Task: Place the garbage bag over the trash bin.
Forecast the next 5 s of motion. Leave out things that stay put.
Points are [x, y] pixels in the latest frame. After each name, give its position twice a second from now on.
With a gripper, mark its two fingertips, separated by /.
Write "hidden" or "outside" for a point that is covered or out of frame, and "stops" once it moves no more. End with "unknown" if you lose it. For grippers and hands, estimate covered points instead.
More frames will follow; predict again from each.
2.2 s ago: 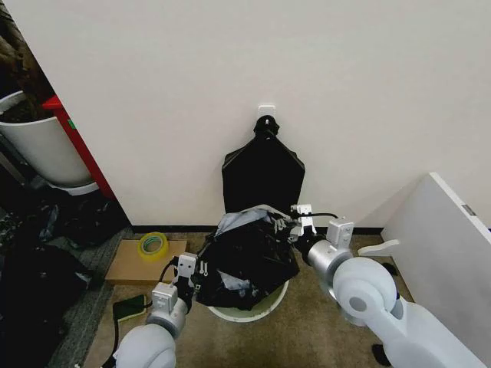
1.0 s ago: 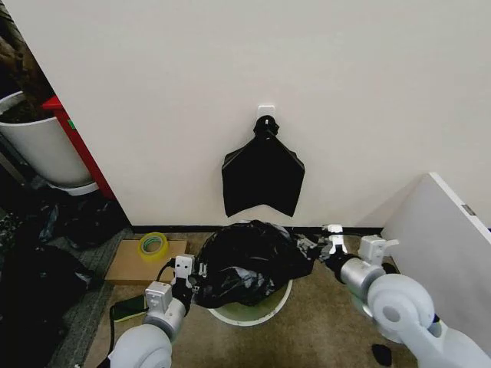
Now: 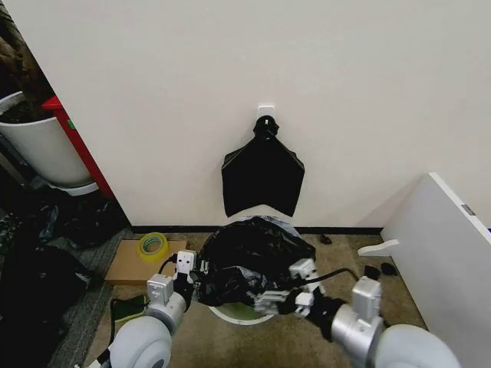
black garbage bag: [255, 260] [256, 265] [256, 265] [247, 265] [237, 265] [235, 264] [237, 261] [235, 258] [234, 255] [233, 254] [237, 260]
pale green trash bin: [247, 278] [249, 281] [249, 281] [244, 275] [240, 269] [240, 266] [242, 264] [239, 262] [237, 259] [237, 259] [242, 264]
robot's left gripper: [209, 251]/[209, 251] [212, 254]/[212, 254] [212, 254]/[212, 254] [211, 253]/[212, 253] [203, 252]/[203, 252] [199, 248]/[200, 248] [201, 250]/[202, 250] [199, 252]/[199, 252] [193, 247]/[193, 247] [196, 244]/[196, 244] [201, 248]/[201, 248]
robot's right gripper: [271, 264]/[242, 282] [255, 269]/[234, 282] [252, 283]/[245, 287] [248, 285]/[248, 286] [239, 316]/[239, 317] [242, 329]/[242, 329] [267, 312]/[267, 312] [274, 307]/[274, 307] [281, 301]/[274, 318] [309, 250]/[281, 274] [282, 249]/[261, 266]

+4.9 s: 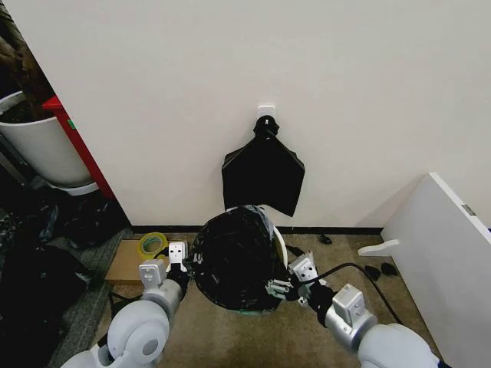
black garbage bag: [237, 260] [239, 261] [239, 261] [239, 261] [239, 261] [241, 261] [245, 261] [249, 261] [251, 265] [253, 269] [255, 271]
pale green trash bin: [242, 264] [243, 265] [244, 265] [244, 265] [244, 265] [245, 265] [246, 265] [247, 265] [249, 268] [252, 270] [253, 271]
robot's left gripper: [201, 247]/[201, 247] [202, 249]/[202, 249] [202, 249]/[202, 249] [202, 248]/[202, 248] [202, 247]/[202, 247] [203, 249]/[203, 249] [205, 246]/[205, 246] [206, 246]/[207, 246] [204, 243]/[205, 243] [214, 243]/[214, 243] [216, 243]/[217, 243]
robot's right gripper: [284, 248]/[260, 266] [277, 256]/[269, 262] [276, 259]/[276, 259] [282, 253]/[274, 258] [281, 255]/[276, 259] [285, 249]/[285, 249] [305, 241]/[305, 241] [299, 245]/[297, 247] [320, 231]/[304, 232] [310, 221]/[294, 220] [301, 224]/[291, 225]

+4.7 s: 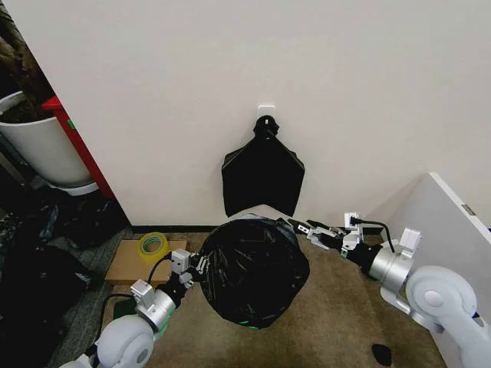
black garbage bag: [254, 271] [256, 271] [258, 271] [259, 270] [260, 270] [259, 270] [258, 270] [250, 266] [242, 263] [246, 269] [251, 272]
pale green trash bin: [252, 271] [254, 271] [256, 271] [257, 271] [258, 271] [257, 271] [256, 271] [250, 268] [243, 266] [246, 271] [251, 274]
robot's left gripper: [215, 243]/[215, 243] [217, 243]/[217, 243] [217, 243]/[217, 243] [221, 242]/[221, 242] [219, 242]/[219, 242] [218, 241]/[218, 241] [219, 241]/[220, 241] [223, 242]/[224, 242] [206, 249]/[206, 249] [209, 257]/[209, 257] [218, 259]/[218, 259]
robot's right gripper: [307, 221]/[292, 221] [299, 225]/[292, 225] [295, 228]/[294, 228] [301, 221]/[301, 221] [304, 216]/[301, 216] [296, 220]/[294, 220] [293, 221]/[293, 221] [301, 220]/[301, 220] [310, 210]/[305, 210] [268, 247]/[264, 248] [247, 265]/[247, 265]

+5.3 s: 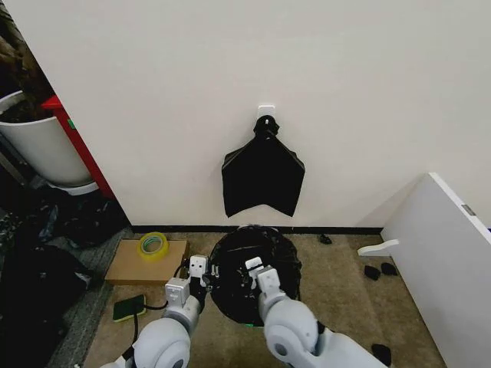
robot's right gripper: [246, 270]/[245, 270] [246, 267]/[246, 267] [243, 262]/[243, 262] [244, 273]/[244, 273] [243, 272]/[243, 272] [243, 264]/[243, 264] [247, 254]/[247, 254] [247, 257]/[247, 257] [247, 259]/[246, 259] [238, 261]/[238, 261] [239, 255]/[239, 255]

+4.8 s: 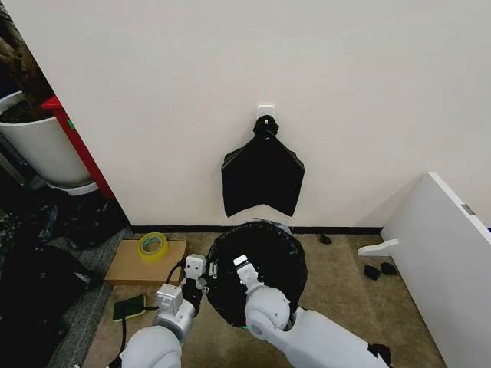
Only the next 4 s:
black garbage bag: [257, 274] [243, 274] [252, 281] [248, 269] [249, 263] [251, 263] stops
pale green trash bin: [255, 275] [244, 276] [252, 283] [249, 271] [249, 267] [251, 266] stops
robot's left gripper: [217, 251]/[217, 251] [207, 261]/[207, 261] [217, 273]/[217, 273] [209, 267]/[215, 265] [202, 256]/[221, 252] [192, 238]/[221, 240] [144, 245]/[184, 244] [134, 256]/[178, 255] [139, 265]/[182, 264]
robot's right gripper: [243, 266]/[243, 266] [241, 247]/[234, 251] [297, 227]/[271, 232] [307, 231]/[274, 235] [305, 235]/[272, 238] [320, 236]/[286, 237] [347, 258]/[310, 259] [355, 262]/[316, 262] [356, 261]/[317, 260]

